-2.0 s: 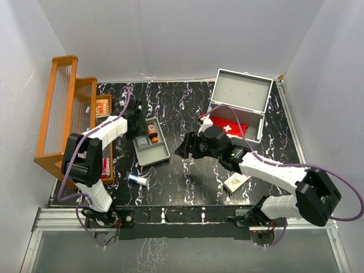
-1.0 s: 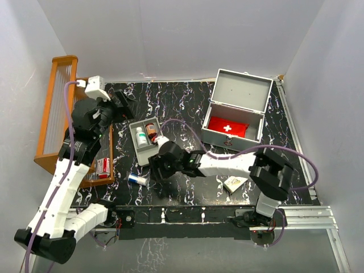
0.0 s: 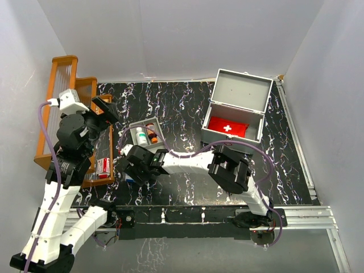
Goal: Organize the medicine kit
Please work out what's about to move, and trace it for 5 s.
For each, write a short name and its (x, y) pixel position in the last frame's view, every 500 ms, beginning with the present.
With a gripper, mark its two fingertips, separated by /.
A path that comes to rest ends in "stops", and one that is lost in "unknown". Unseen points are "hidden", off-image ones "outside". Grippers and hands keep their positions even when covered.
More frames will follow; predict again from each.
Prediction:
blue and white tube: (135, 179) (136, 179) (142, 164) (147, 159) (151, 159) (154, 156) stops
robot's left gripper: (94, 112)/(114, 103) (96, 110)/(116, 101) (92, 103)/(112, 94) (94, 104)/(115, 95) (95, 105)/(116, 95) (95, 107)/(115, 98) (98, 111)/(119, 103) (124, 132)/(135, 128) (131, 150)/(136, 148) (132, 149)/(135, 148) (135, 152)/(136, 151)
robot's right gripper: (137, 182)/(145, 173) (140, 181)/(143, 176) (147, 171)/(148, 166) (151, 160)/(151, 155) (156, 160)/(157, 153) (154, 156)/(157, 144) (163, 149)/(171, 143) (171, 150)/(182, 148) (168, 154)/(177, 152) (160, 149)/(168, 148) (152, 144)/(157, 143)

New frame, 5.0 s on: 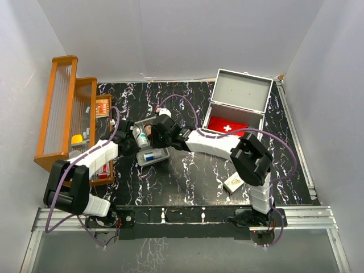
grey divided tray: (149, 142) (149, 145) (149, 146) (150, 146) (150, 143) (150, 141) (157, 132) (179, 116) (211, 103) (223, 109) (232, 109)
white bottle with green label: (141, 137) (141, 140) (140, 141) (140, 141) (140, 140) (139, 138) (148, 131) (169, 117) (201, 107) (213, 113) (223, 113)
brown bottle with orange cap: (150, 133) hidden hidden hidden hidden hidden hidden (173, 101) (205, 92) (216, 99) (225, 99)
blue and white tube: (153, 156) (153, 160) (154, 160) (154, 159) (157, 156) (161, 152) (171, 143) (196, 127) (228, 115) (240, 120) (249, 119)
robot's left gripper: (135, 152)/(136, 151) (135, 156)/(137, 155) (136, 157)/(138, 155) (131, 153)/(136, 150) (120, 139)/(127, 136) (110, 126)/(118, 122) (108, 126)/(117, 121) (113, 125)/(122, 120) (122, 131)/(136, 124) (130, 131)/(147, 123) (134, 132)/(151, 124)
robot's right gripper: (151, 144)/(156, 143) (148, 143)/(152, 142) (148, 145)/(151, 144) (148, 145)/(151, 144) (150, 145)/(151, 144) (151, 140)/(152, 139) (158, 129)/(159, 128) (178, 115)/(179, 114) (210, 103)/(211, 102) (220, 111)/(221, 109) (230, 109)/(231, 108)

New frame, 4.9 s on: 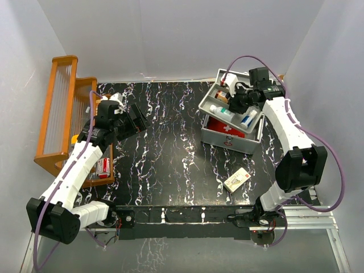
grey divided tray: (231, 109) (236, 113) (238, 117) (236, 119) (232, 122) (227, 126) (220, 128) (210, 128) stops
white bottle with green label: (222, 112) (228, 117) (230, 121) (229, 123) (225, 125) (219, 129) (211, 130) (201, 129) (199, 129) stops
brown bottle with orange cap: (225, 98) (230, 103) (232, 108) (230, 110) (226, 112) (221, 118) (213, 120) (205, 119) stops
blue and white tube: (249, 119) (254, 122) (255, 125) (253, 126) (249, 129) (243, 134) (235, 137) (224, 138) stops
silver metal medicine case: (236, 112) (236, 112) (236, 112) (236, 112) (234, 114) (232, 117) (226, 118) (218, 118) stops
robot's right gripper: (229, 109)/(230, 108) (234, 114)/(235, 113) (237, 119)/(237, 118) (233, 120)/(234, 118) (231, 121)/(232, 120) (226, 129)/(227, 127) (213, 131)/(214, 130) (205, 129)/(206, 128) stops

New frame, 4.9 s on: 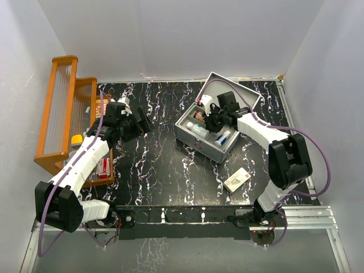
silver metal medicine case: (216, 118) (216, 117) (216, 117) (216, 117) (216, 117) (216, 117) (216, 117) (215, 117) (211, 119) (206, 123) (205, 128)
robot's left gripper: (138, 136)/(155, 128) (138, 136)/(155, 128) (138, 136)/(154, 129) (134, 135)/(151, 128) (130, 136)/(147, 129) (134, 137)/(151, 132) (137, 138)/(153, 132) (139, 138)/(155, 133) (145, 138)/(160, 132) (148, 137)/(163, 131) (149, 134)/(163, 127)
robot's right gripper: (206, 129)/(207, 128) (204, 127)/(207, 125) (207, 118)/(213, 113) (234, 90)/(246, 90) (268, 89)/(283, 98) (256, 92)/(265, 101) (250, 92)/(258, 100) (248, 93)/(257, 100) (245, 92)/(255, 97) (228, 106)/(239, 107) (226, 113)/(238, 114)

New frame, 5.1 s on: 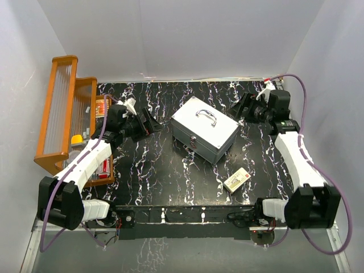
silver metal medicine case: (205, 129) (204, 131) (194, 139) stops
robot's left gripper: (150, 135)/(164, 128) (157, 139)/(167, 130) (163, 141)/(172, 133) (167, 154)/(171, 142) (169, 150)/(168, 135) (173, 147)/(170, 132) (175, 146)/(171, 131) (175, 145)/(170, 130) (173, 138)/(166, 125) (171, 138)/(166, 125) (162, 137)/(166, 124)
robot's right gripper: (228, 110)/(241, 113) (219, 121)/(230, 124) (208, 136)/(217, 139) (205, 140)/(213, 144) (205, 140)/(213, 144) (205, 139)/(213, 143) (205, 133)/(215, 137) stops

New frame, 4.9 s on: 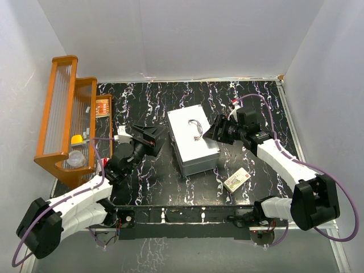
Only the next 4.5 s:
robot's left gripper: (164, 139)/(165, 125) (163, 140)/(166, 137) (165, 141)/(168, 139) (165, 145)/(168, 143) (168, 144)/(170, 143) (169, 143)/(172, 142) (152, 136)/(164, 133) (117, 122)/(139, 120) (91, 119)/(116, 119) (82, 123)/(108, 123)
robot's right gripper: (203, 136)/(213, 139) (204, 135)/(212, 138) (204, 135)/(212, 138) (203, 135)/(212, 138) (203, 135)/(211, 138) (203, 134)/(212, 137) (211, 124)/(222, 127) (245, 118)/(264, 124) (283, 120)/(308, 133) (293, 122)/(318, 137)

